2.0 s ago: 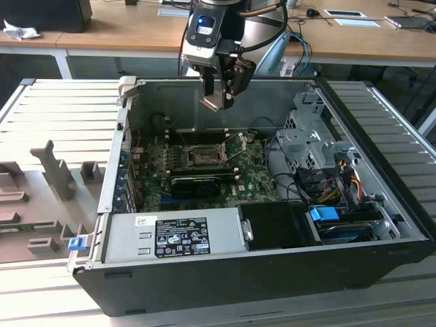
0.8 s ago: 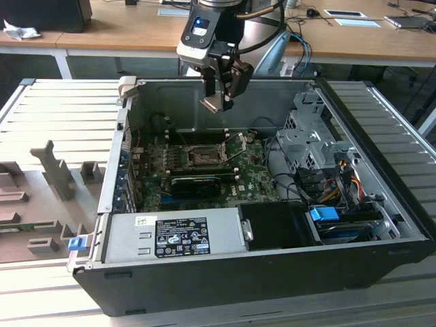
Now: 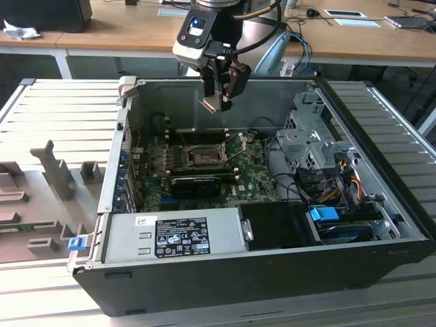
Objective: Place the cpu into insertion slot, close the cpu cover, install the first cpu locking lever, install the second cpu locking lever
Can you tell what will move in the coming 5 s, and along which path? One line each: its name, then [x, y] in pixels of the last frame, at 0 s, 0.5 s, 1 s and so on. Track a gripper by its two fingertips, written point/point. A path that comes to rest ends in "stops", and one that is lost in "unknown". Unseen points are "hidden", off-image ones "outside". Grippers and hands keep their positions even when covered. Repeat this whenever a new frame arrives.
silver cpu chip: [217, 102] [217, 103] [216, 103] [216, 105] [216, 107] [215, 109] [215, 111] [215, 114] [214, 116] stops
gripper: [225, 116]/[211, 104] [225, 117]/[211, 104] [225, 118]/[212, 105] [225, 119]/[213, 106] [224, 121]/[214, 107] [223, 123]/[213, 109] [223, 125]/[213, 111] [223, 128]/[213, 114] [222, 130]/[213, 117] stops

